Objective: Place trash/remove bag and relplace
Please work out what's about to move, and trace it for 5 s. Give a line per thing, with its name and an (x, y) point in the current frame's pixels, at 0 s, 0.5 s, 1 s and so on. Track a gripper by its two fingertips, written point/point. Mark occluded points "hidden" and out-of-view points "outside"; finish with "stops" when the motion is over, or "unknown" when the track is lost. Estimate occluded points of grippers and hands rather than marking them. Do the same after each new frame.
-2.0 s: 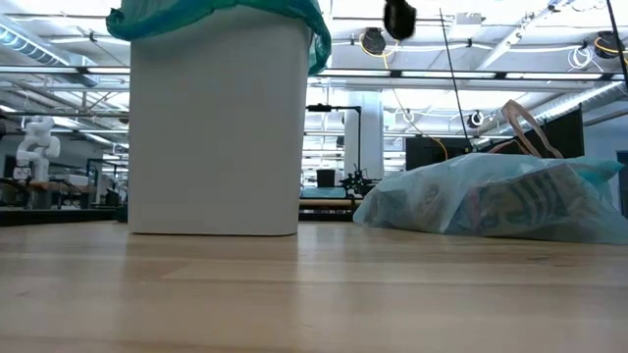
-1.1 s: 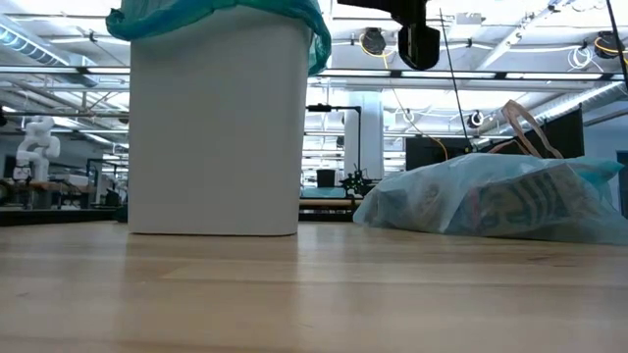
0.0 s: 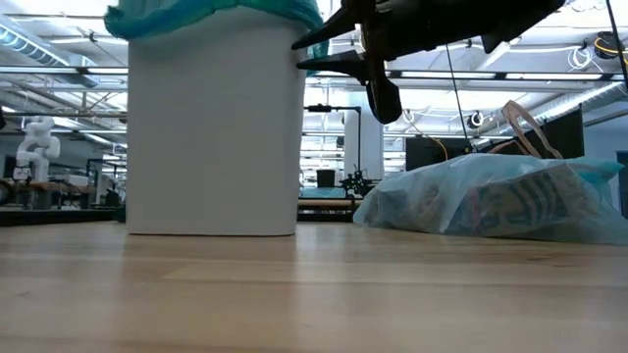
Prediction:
white trash bin: (215, 118) (198, 117) (198, 117) (198, 117) (198, 117) (198, 117) (197, 114) (227, 108) (281, 106) (297, 113) (294, 115)
teal bin liner: (219, 22) (204, 15) (204, 15) (204, 15) (204, 15) (204, 15) (204, 12) (236, 6) (311, 6) (378, 10) (381, 11)
robot's left gripper: (205, 83)/(205, 83) (222, 74)/(222, 74) (177, 57)/(177, 57) (138, 31)/(142, 24) (133, 35)/(137, 28) (134, 31)/(137, 24) (143, 52)/(145, 48) (163, 48)/(164, 48) (198, 21)/(199, 21) (202, 18)/(203, 17) (200, 1)/outside
robot's right gripper: (296, 48)/(300, 63) (296, 52)/(299, 66) (297, 37)/(301, 53) (310, 28)/(313, 43) (341, 11)/(344, 25) (360, 13)/(363, 26) (361, 15)/(364, 28) (363, 13)/(365, 26) outside/(440, 8) outside outside

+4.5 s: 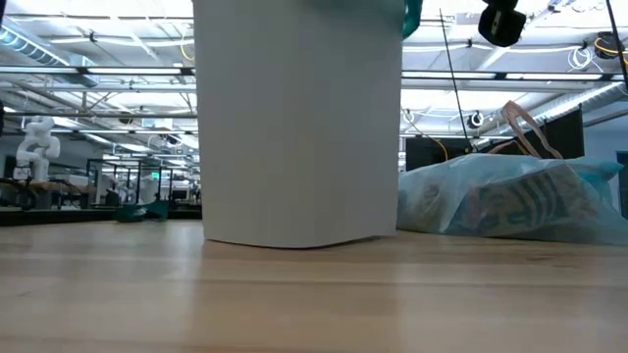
white trash bin: (298, 114) (294, 115) (289, 116) (289, 116) (289, 116) (289, 116) (289, 116) (289, 116) (289, 116) (286, 116) (275, 116)
robot's left gripper: (203, 18)/(204, 17) outside outside outside outside outside outside outside outside outside outside
robot's right gripper: outside outside outside/(437, 8) (434, 3)/(430, 23) (436, 3)/(432, 22) (436, 3)/(432, 22) outside/(430, 20) (420, 4)/(415, 29) (405, 11)/(401, 34) (396, 28)/(396, 30) (397, 29)/(397, 29)

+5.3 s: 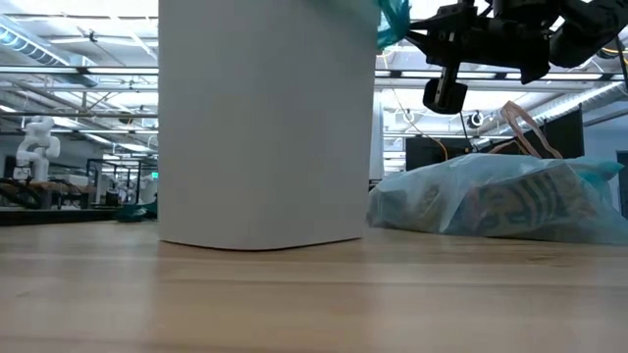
white trash bin: (265, 116) (262, 116) (262, 116) (262, 116) (262, 116) (262, 116) (263, 116) (267, 116) (272, 116) (324, 117) (332, 118)
teal bin liner: (383, 16) (386, 11) (387, 12) (386, 11) (386, 10) (383, 6) (381, 4) (386, 8) (391, 13) (436, 16) (443, 16)
robot's left gripper: outside outside outside outside outside outside outside (84, 30)/(91, 17) (159, 52)/(169, 36) (219, 33)/(230, 12) outside
robot's right gripper: (397, 29)/(397, 29) (396, 5)/(396, 5) (395, 10)/(395, 10) (395, 6)/(395, 6) outside outside outside outside/(382, 3) outside outside outside

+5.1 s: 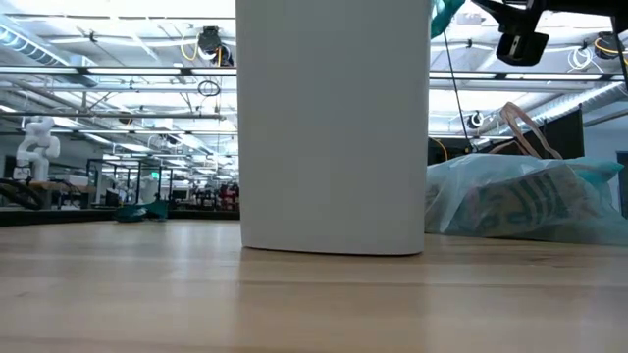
white trash bin: (333, 118) (333, 118) (333, 118) (333, 118) (333, 118) (333, 118) (333, 118) (343, 118) (354, 118) (360, 119) (360, 119)
teal bin liner: (444, 16) (444, 16) (444, 16) (444, 16) (444, 16) (444, 16) (444, 16) (452, 12) (460, 8) (465, 5) (464, 4)
robot's right gripper: outside outside/(473, 6) outside/(474, 8) outside/(474, 14) outside/(466, 28) outside/(450, 29) outside/(450, 29) outside/(450, 29) outside/(450, 30) outside/(449, 27) (457, 2)/(452, 44)

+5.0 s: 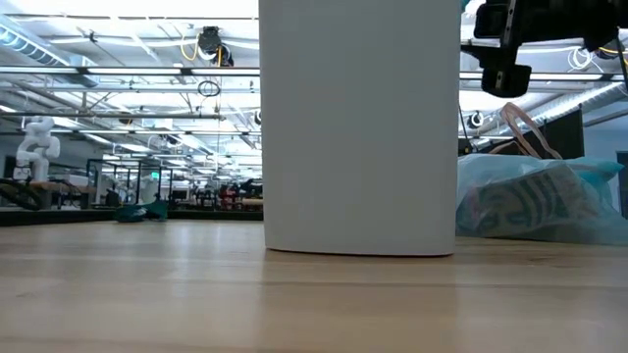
white trash bin: (360, 119) (360, 119) (360, 119) (363, 119) (374, 119) (383, 119) (402, 119) stops
teal bin liner: (464, 4) (363, 5) (360, 6) (363, 9) (368, 12) (370, 15) (355, 17) (339, 18) (317, 20) (295, 23) (284, 24)
robot's left gripper: outside outside outside outside (260, 7)/(260, 7) (270, 30)/(270, 30) (280, 33)/(280, 33) (278, 1)/(278, 1) outside outside outside
robot's right gripper: (457, 2)/(452, 44) (437, 11)/(433, 50) (431, 25)/(431, 27) (437, 50)/(437, 50) (441, 74)/(441, 74) (437, 96)/(437, 96) (438, 91)/(438, 91) (446, 57)/(446, 74) (460, 21)/(456, 58) stops

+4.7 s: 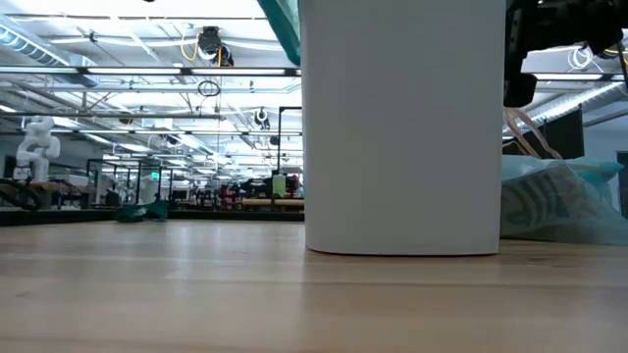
white trash bin: (402, 119) (402, 119) (402, 119) (402, 119) (401, 119) (399, 119) (400, 118) (395, 114) (363, 94) (333, 95) (319, 114)
teal bin liner: (286, 24) (282, 24) (277, 24) (277, 24) (277, 24) (276, 24) (275, 23) (266, 21) (260, 18) (299, 14) (317, 18)
robot's left gripper: outside outside outside (265, 11)/(265, 11) (290, 2)/outside (301, 29)/(304, 14) (309, 17)/(309, 1) (317, 50)/(320, 40) (251, 38)/(251, 38) (241, 34)/(241, 34) (230, 34)/(237, 31)
robot's right gripper: (462, 20)/(459, 57) (461, 22)/(458, 58) outside/(460, 19) outside outside outside outside outside outside outside/(480, 9) outside/(481, 4)

